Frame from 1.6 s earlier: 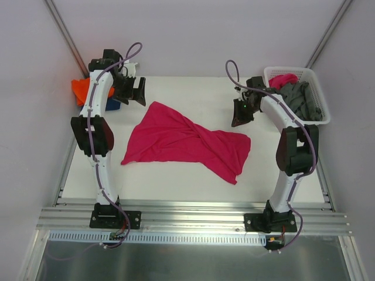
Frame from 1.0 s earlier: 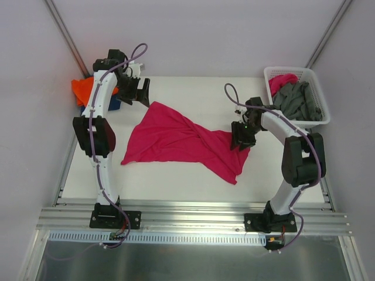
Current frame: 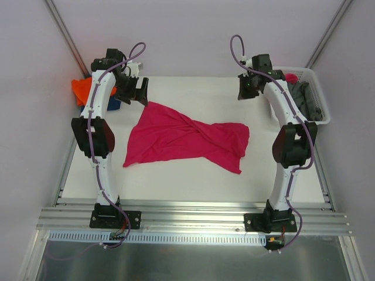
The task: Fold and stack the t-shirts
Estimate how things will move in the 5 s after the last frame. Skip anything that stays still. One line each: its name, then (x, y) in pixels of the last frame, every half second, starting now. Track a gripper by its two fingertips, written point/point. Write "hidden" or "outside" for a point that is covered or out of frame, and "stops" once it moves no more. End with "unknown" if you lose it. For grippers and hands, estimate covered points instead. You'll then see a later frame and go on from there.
robot's right gripper: (239, 99)/(239, 99) (234, 152)/(241, 152) (236, 156)/(243, 156) (236, 156)/(242, 156) (243, 154)/(243, 154) (243, 125)/(243, 125) (238, 106)/(238, 106) (239, 89)/(239, 89) (230, 96)/(245, 93) (235, 109)/(245, 108) (238, 113)/(245, 113)

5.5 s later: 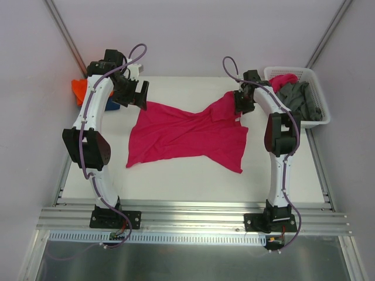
robot's left gripper: (128, 106)/(146, 109) (129, 106)/(147, 110) (129, 105)/(148, 110) (127, 104)/(138, 105) (132, 97)/(141, 98) (138, 105)/(147, 105) (141, 98)/(148, 98) (145, 99)/(151, 99) (143, 100)/(149, 100) (142, 101)/(145, 101) (145, 101)/(147, 101)
robot's right gripper: (236, 114)/(243, 114) (236, 115)/(241, 115) (238, 115)/(238, 115) (239, 117)/(239, 117) (239, 118)/(239, 118) (236, 122)/(236, 122) (234, 123)/(234, 123) stops

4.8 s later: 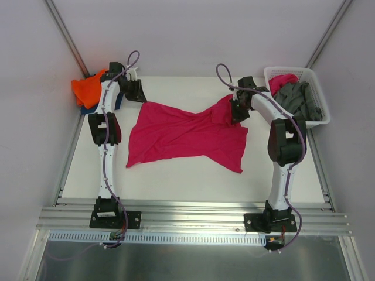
magenta t-shirt: (188, 132) (188, 132) (188, 132) (186, 128) (184, 124) (190, 131) (195, 138) (194, 128) (194, 106) (198, 92) (198, 109)
robot's left gripper: (143, 101)/(146, 101) (146, 101)/(147, 101) (148, 102)/(149, 102) (142, 82)/(143, 82) (126, 72)/(126, 72) (115, 69)/(115, 69) (96, 99)/(97, 99) (78, 90)/(78, 90) (80, 56)/(80, 56) (54, 53)/(55, 54) (51, 50)/(52, 51)
robot's right gripper: (232, 123)/(232, 123) (231, 124)/(231, 124) (232, 123)/(232, 123) (240, 110)/(240, 110) (264, 93)/(264, 93) (278, 83)/(278, 83) (301, 100)/(301, 100) (326, 75)/(326, 75) (317, 52)/(317, 52) (344, 57)/(344, 57) (350, 58)/(350, 58)

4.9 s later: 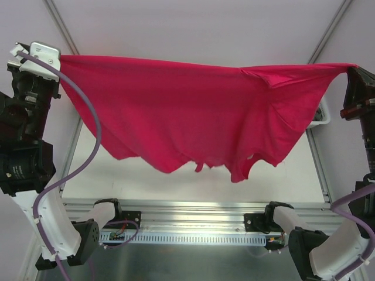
magenta t-shirt: (198, 110) (198, 106) (198, 109) (192, 121) (186, 129) stops
robot's left gripper: (45, 52)/(46, 52) (79, 62)/(80, 62) (103, 83)/(103, 83) (128, 128)/(129, 128) (134, 144)/(144, 141) (131, 142)/(139, 140) (132, 142)/(138, 139) (133, 141)/(138, 139) (133, 143)/(138, 141) stops
robot's right gripper: (355, 64)/(355, 64) (321, 50)/(321, 50) (291, 70)/(291, 70) (258, 124)/(258, 124) (250, 137)/(250, 137) (251, 137)/(251, 137) (252, 137)/(252, 137) (253, 137)/(253, 137) stops

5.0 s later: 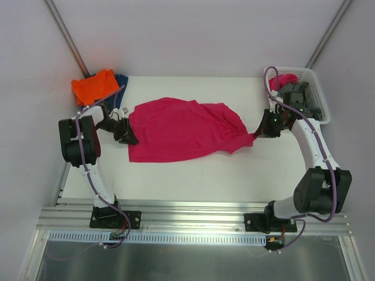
magenta t-shirt: (185, 130) (185, 129) (188, 122) (190, 126) (192, 129) (194, 133) (197, 101) (201, 108) (198, 119) (185, 136) (178, 145)
robot's left gripper: (136, 143)/(138, 142) (138, 145)/(139, 145) (131, 118)/(131, 118) (121, 112)/(122, 112) (89, 98)/(90, 98) (72, 69)/(73, 69) (77, 60)/(78, 60) (61, 59)/(61, 59) (73, 39)/(74, 39) (114, 90)/(115, 90) (117, 94)/(117, 94)
robot's right gripper: (255, 136)/(255, 136) (256, 135)/(256, 135) (265, 128)/(265, 128) (279, 116)/(279, 116) (309, 108)/(309, 108) (343, 68)/(343, 68) (333, 71)/(333, 71) (366, 79)/(366, 79) (356, 38)/(356, 38) (250, 111)/(250, 111) (241, 103)/(241, 103)

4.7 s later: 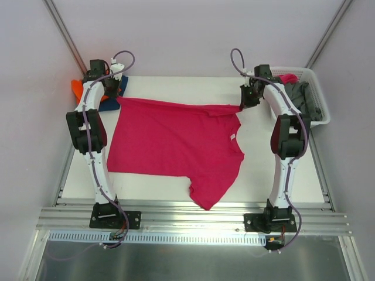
robot's left gripper: (117, 96)/(117, 96) (116, 95)/(117, 95) (112, 100)/(112, 100) (114, 107)/(115, 108) (115, 113)/(116, 113) (113, 114)/(113, 114) (114, 122)/(114, 122) (107, 115)/(125, 117) (120, 116)/(137, 115) (129, 138)/(144, 135) (128, 135)/(144, 133)
robot's right gripper: (242, 109)/(242, 109) (241, 105)/(241, 105) (239, 109)/(239, 109) (234, 124)/(234, 124) (233, 124)/(233, 124) (234, 132)/(234, 132) (235, 139)/(235, 139) (228, 131)/(239, 130) (218, 129)/(229, 130) (219, 132)/(230, 135) (227, 116)/(238, 120)

